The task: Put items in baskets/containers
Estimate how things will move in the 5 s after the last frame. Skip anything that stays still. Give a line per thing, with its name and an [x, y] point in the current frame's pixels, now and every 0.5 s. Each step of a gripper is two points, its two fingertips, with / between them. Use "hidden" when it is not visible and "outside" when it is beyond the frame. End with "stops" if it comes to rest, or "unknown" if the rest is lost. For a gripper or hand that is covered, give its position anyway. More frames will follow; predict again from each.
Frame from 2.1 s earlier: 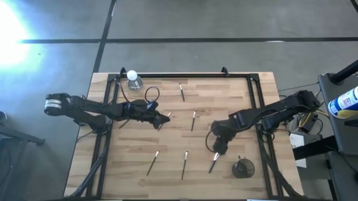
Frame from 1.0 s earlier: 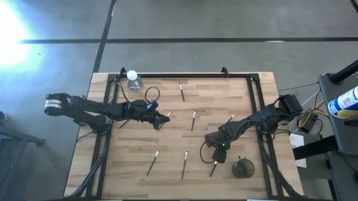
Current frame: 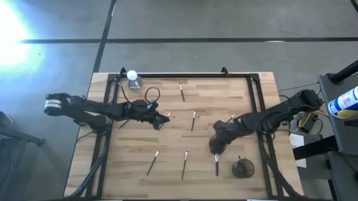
fan makeup brush: [217, 161] [216, 161] [215, 160] [209, 145] [202, 126] [193, 109] [185, 99] [183, 98] [182, 93] [181, 90] [181, 89]
robot's left gripper: [169, 119]/[170, 120] [168, 120]/[169, 121] [168, 120]/[169, 121] [168, 120]/[169, 121] [173, 118]/[173, 119] [178, 110]/[178, 111] [179, 107]/[180, 109] [181, 108]/[181, 111] [182, 108]/[182, 108] [181, 101]/[181, 101] [180, 100]/[180, 101]
robot's right gripper: [215, 146]/[216, 145] [215, 153]/[221, 152] [213, 151]/[219, 150] [210, 144]/[210, 144] [203, 123]/[203, 123] [196, 94]/[196, 94] [189, 88]/[189, 88] [187, 88]/[187, 88] [188, 89]/[189, 88] [187, 93]/[192, 92] [178, 86]/[185, 85]

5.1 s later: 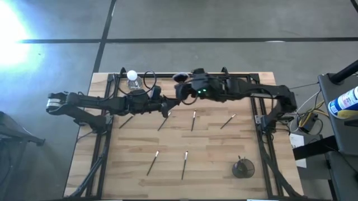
fan makeup brush: [181, 89] [183, 88] [186, 87] [202, 101] [224, 129] [236, 148] [242, 160] [242, 162] [242, 165] [245, 166] [246, 166]
robot's left gripper: [180, 100]/[180, 101] [179, 100]/[180, 101] [179, 100]/[180, 102] [173, 99]/[175, 102] [172, 102]/[174, 105] [171, 102]/[173, 105] [171, 100]/[173, 103] [170, 99]/[173, 102] [170, 99]/[172, 102] [169, 101]/[172, 104] [167, 103]/[170, 106]
robot's right gripper: [176, 87]/[183, 85] [174, 83]/[177, 82] [177, 81]/[179, 80] [199, 97]/[201, 96] [222, 127]/[224, 125] [236, 147]/[236, 145] [239, 156]/[240, 154] [239, 159]/[240, 157] [239, 165]/[239, 161] [242, 168]/[243, 162] [231, 145]/[231, 145]

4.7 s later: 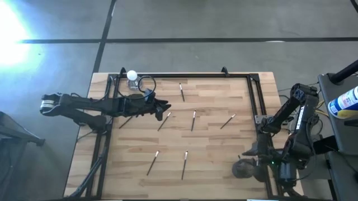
slim makeup brush: [194, 120] [194, 120] [194, 120] [194, 120] [194, 120] [200, 123] [210, 128] [220, 133] [230, 144] [239, 156] [244, 165]
robot's left gripper: [168, 102]/[171, 105] [165, 105]/[168, 108] [157, 110]/[161, 112] [155, 111]/[155, 111] [150, 113]/[150, 113] [149, 114]/[149, 114] [149, 113]/[149, 113] [152, 108]/[152, 108] [157, 105]/[157, 106] [157, 102]/[157, 103] [157, 100]/[158, 100]
robot's right gripper: [241, 159]/[242, 155] [222, 137]/[222, 137] [202, 117]/[202, 117] [195, 115]/[200, 114] [192, 113]/[197, 112] [193, 112]/[193, 112] [189, 109]/[189, 109] [209, 123]/[210, 123] [236, 147]/[236, 147] [240, 156]/[240, 155] [239, 161]/[239, 161]

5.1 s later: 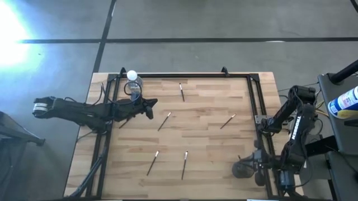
thin black makeup brush: [128, 121] [128, 121] [128, 121] [128, 121] [128, 121] [128, 121] [128, 121] [128, 121] [128, 121] [130, 122] [144, 112]
robot's left gripper: [158, 100]/[158, 100] [158, 100]/[158, 100] [158, 100]/[158, 100] [158, 100]/[158, 100] [158, 101]/[158, 101] [159, 105]/[159, 105] [156, 114]/[156, 114] [136, 115]/[137, 115] [134, 113]/[137, 114] [135, 115]/[135, 115] [146, 101]/[146, 101]
robot's right gripper: [239, 162]/[239, 162] [240, 166]/[240, 165] [241, 169]/[241, 164] [246, 168]/[246, 166] [242, 158]/[242, 158] [219, 134]/[219, 134] [207, 113]/[207, 113] [202, 109]/[202, 109] [199, 108]/[199, 108] stops

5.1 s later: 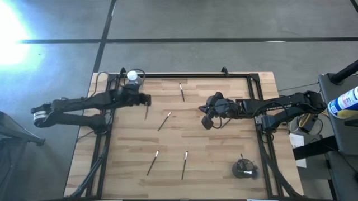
thin black makeup brush: [147, 109] [168, 99] [179, 99] [188, 100] [193, 101] [211, 106] [222, 117] [233, 128] [238, 146] [241, 157] [242, 160]
robot's left gripper: [149, 97]/[149, 97] [166, 86]/[166, 86] [183, 88]/[183, 88] [187, 87]/[187, 87] [187, 87]/[187, 88] [188, 89]/[188, 91] [188, 90]/[188, 92] stops
robot's right gripper: [199, 108]/[199, 108] [190, 108]/[190, 108] [189, 100]/[191, 97] [183, 94]/[185, 91] [187, 91]/[187, 91] [208, 101]/[208, 100] [225, 109]/[225, 109] [230, 122]/[230, 122] [233, 142]/[233, 141] [235, 147]/[235, 147] [235, 152]/[235, 151]

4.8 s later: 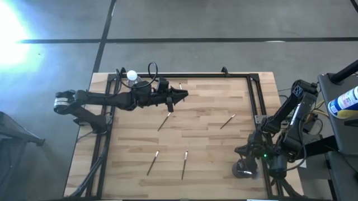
thin black makeup brush: [242, 159] [242, 162] [243, 164] [243, 165] stops
robot's left gripper: [187, 92]/[188, 93] [187, 93]/[188, 95] [187, 93]/[188, 95] [187, 93]/[188, 95] [187, 94]/[188, 95] [187, 97]/[187, 98] [184, 102]/[184, 102] [174, 104]/[174, 104] [169, 109]/[169, 109] [166, 113]/[168, 114] [167, 112]/[170, 114]
robot's right gripper: [235, 150]/[235, 150] [235, 153]/[235, 153] [235, 157]/[235, 155] [236, 158]/[237, 156] [236, 151]/[236, 151] [226, 136]/[226, 136] [211, 125]/[211, 125] [197, 120]/[197, 120] [195, 116]/[195, 116] stops

